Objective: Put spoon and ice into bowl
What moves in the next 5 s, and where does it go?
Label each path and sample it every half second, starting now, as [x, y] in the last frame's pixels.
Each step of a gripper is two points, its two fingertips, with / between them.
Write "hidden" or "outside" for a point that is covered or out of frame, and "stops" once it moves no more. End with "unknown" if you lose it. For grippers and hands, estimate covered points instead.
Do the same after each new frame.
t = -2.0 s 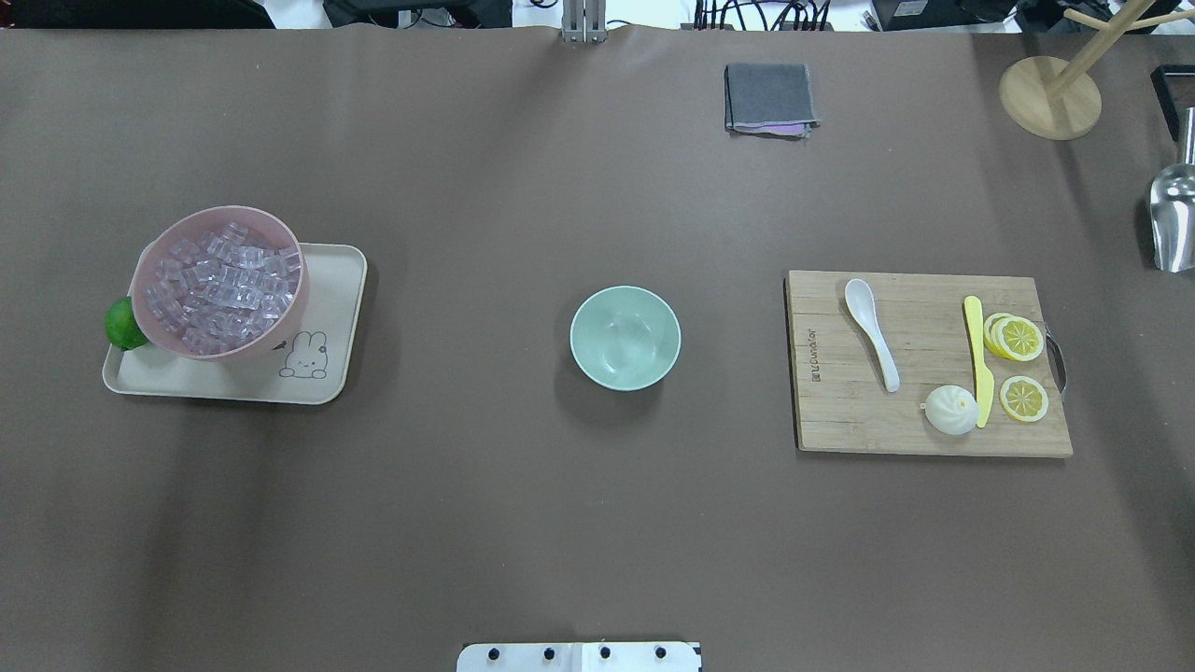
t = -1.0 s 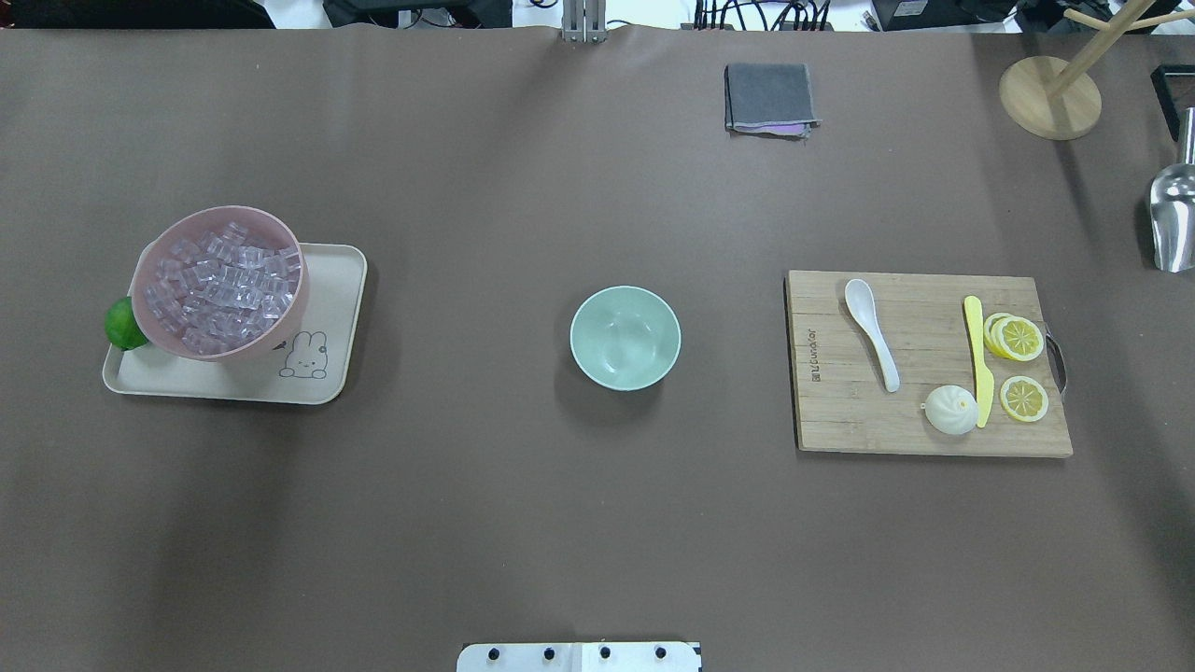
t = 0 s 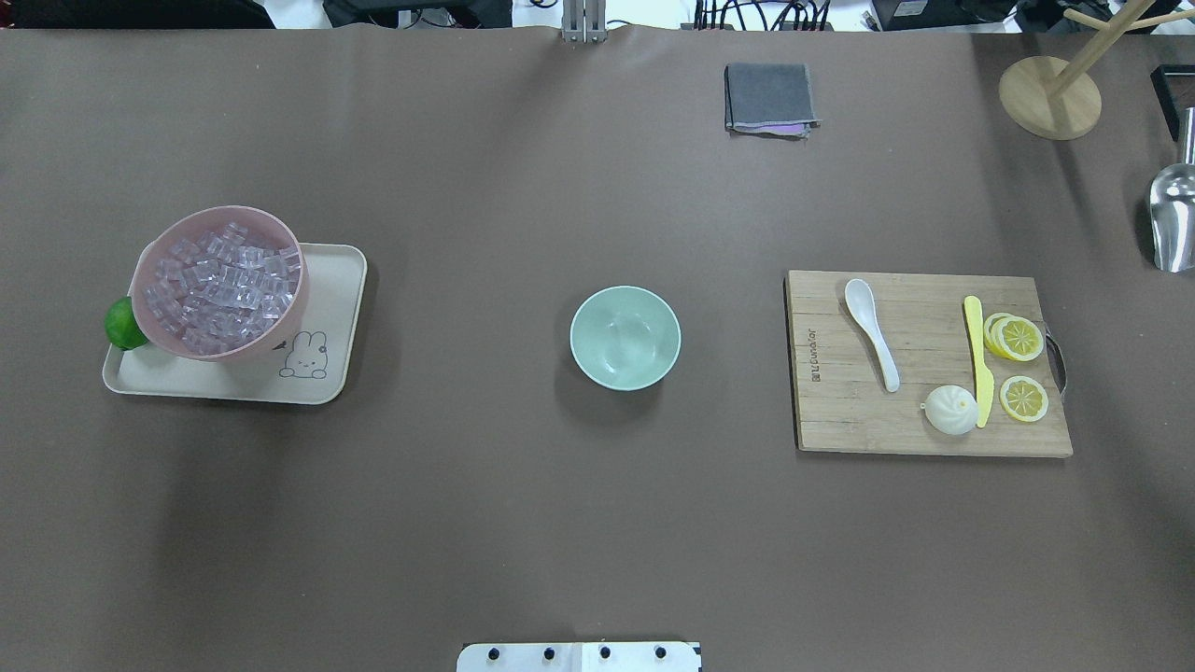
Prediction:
robot's left gripper: outside outside outside/[51, 207] [113, 227]/[172, 241] [172, 250]/[231, 265] [186, 249]/[230, 260] [187, 250]/[231, 261] [193, 256]/[237, 267] [199, 265]/[240, 276] [202, 271]/[237, 283] [217, 271]/[231, 276]
robot's right gripper: outside outside [1094, 201]/[1173, 192] [1011, 215]/[1090, 215] [1002, 217]/[1081, 217] stops

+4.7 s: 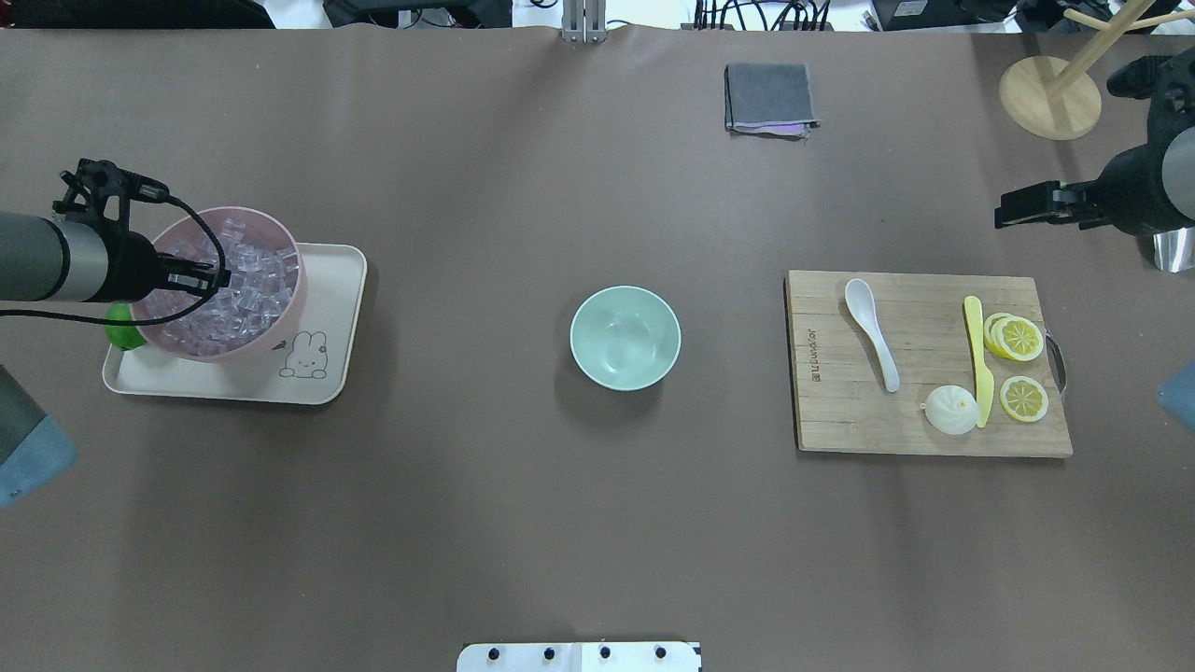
clear ice cube: [226, 287] [234, 280] [243, 273] [272, 252] [355, 243] [487, 282] [558, 309] [611, 337] stops
pink bowl of ice: [220, 284] [231, 284] [241, 284] stops
robot's left gripper: [209, 271]/[235, 280] [220, 269]/[233, 273] [234, 259]/[247, 264] [262, 241]/[275, 245] [337, 223]/[351, 224] [482, 272]/[496, 272] [581, 306]/[595, 306] [591, 313]/[607, 312] [533, 306]/[598, 308] [302, 227]/[365, 242] [17, 164]/[76, 201]
robot's right gripper: [1000, 219]/[1079, 219] [1000, 219]/[1079, 219] [1000, 219]/[1078, 219] [999, 218]/[1078, 218] [998, 219]/[1077, 219] [998, 219]/[1077, 219] [997, 220]/[1076, 220] [995, 223]/[1073, 223] [990, 225]/[1068, 224] [954, 245]/[1031, 239] [898, 302]/[972, 287]

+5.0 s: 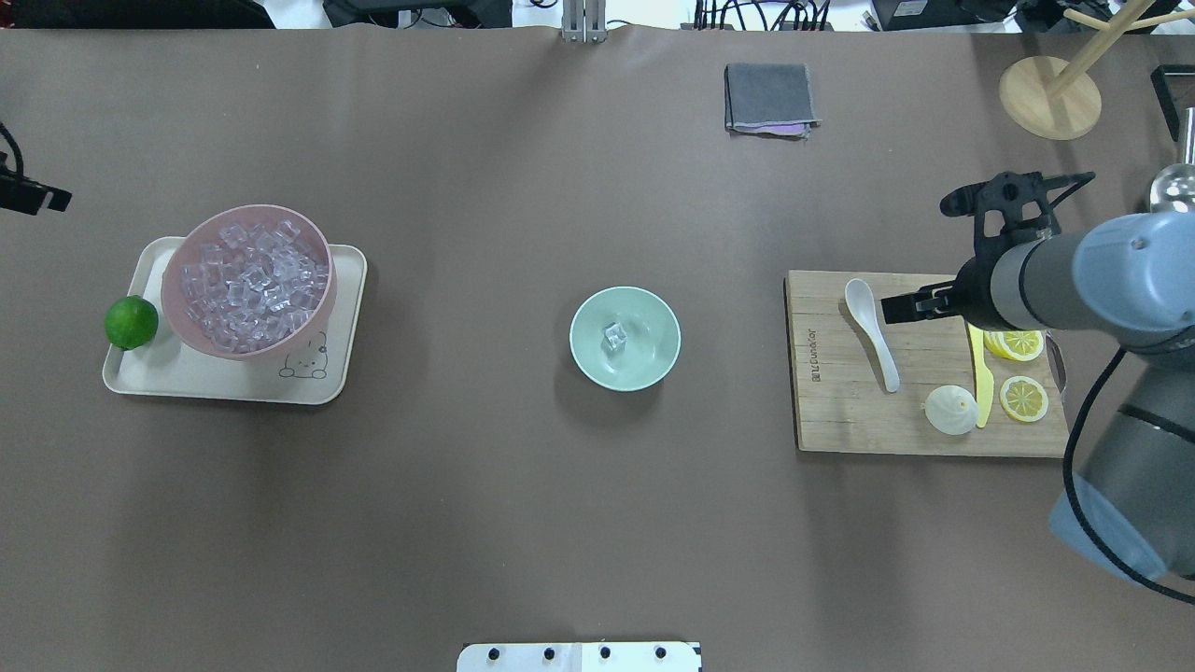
white spoon: [872, 330] [872, 330] [865, 330] [867, 330] [867, 330] [865, 331] [860, 330] [802, 316] [699, 316] [652, 353] [645, 358]
robot's left gripper: [10, 164]/[69, 202] outside/[31, 211] stops
robot's right gripper: [893, 306]/[967, 291] [841, 345]/[904, 330] [844, 337]/[888, 326] [857, 336]/[898, 327] [863, 341]/[899, 334] [861, 350]/[888, 345] [862, 351]/[874, 349] [809, 333]/[822, 331] [685, 339]/[699, 337] [649, 380]/[662, 376] [641, 370]/[659, 364]

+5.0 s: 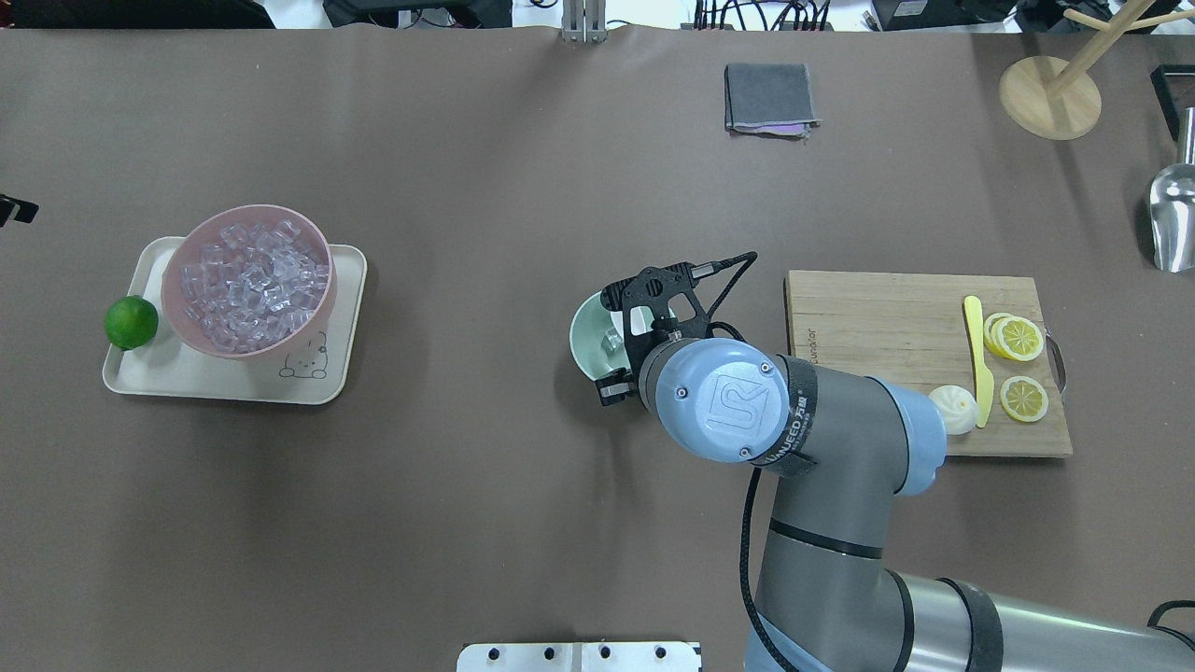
robot's left gripper: outside/[33, 213] outside/[33, 213] outside/[14, 238] outside outside outside outside stops
robot's right gripper: [639, 370]/[661, 363] [619, 355]/[688, 343] [679, 261]/[755, 250] [811, 187]/[889, 170] [1042, 189]/[1118, 161] outside outside outside outside outside outside

